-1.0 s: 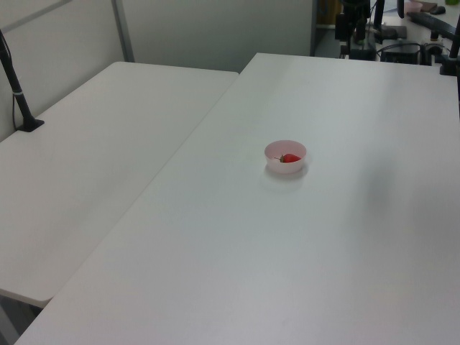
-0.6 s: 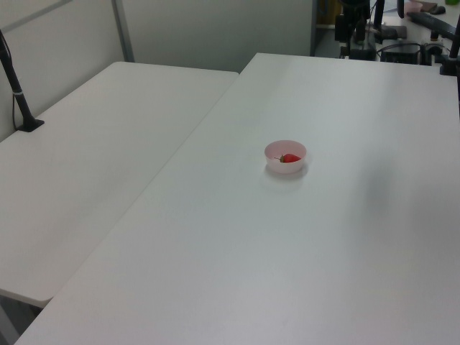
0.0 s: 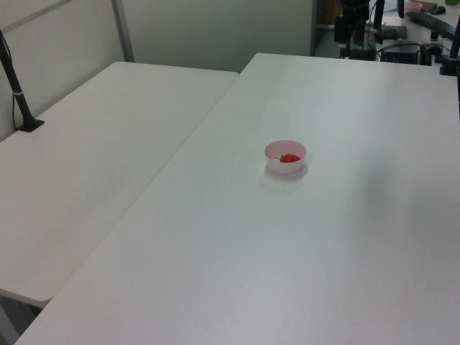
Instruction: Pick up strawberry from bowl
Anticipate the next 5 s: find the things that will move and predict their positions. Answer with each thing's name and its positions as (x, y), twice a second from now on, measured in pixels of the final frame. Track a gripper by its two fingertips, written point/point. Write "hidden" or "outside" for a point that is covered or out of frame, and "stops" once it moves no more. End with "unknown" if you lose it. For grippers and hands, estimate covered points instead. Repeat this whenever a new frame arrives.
red strawberry: (290, 159) (290, 159) (290, 159) (290, 159) (290, 159) (290, 159) (292, 154) (295, 135) (308, 114) (322, 110) (325, 114)
gripper: (359, 43)/(345, 57) (327, 69)/(316, 85) (299, 109)/(292, 126) (292, 133)/(292, 148) (285, 153)/(287, 166) (286, 156)/(287, 168) (286, 155)/(287, 163) (289, 132)/(289, 140) (307, 109)/(306, 116) (319, 100)/(315, 113) (319, 73)/(309, 90)

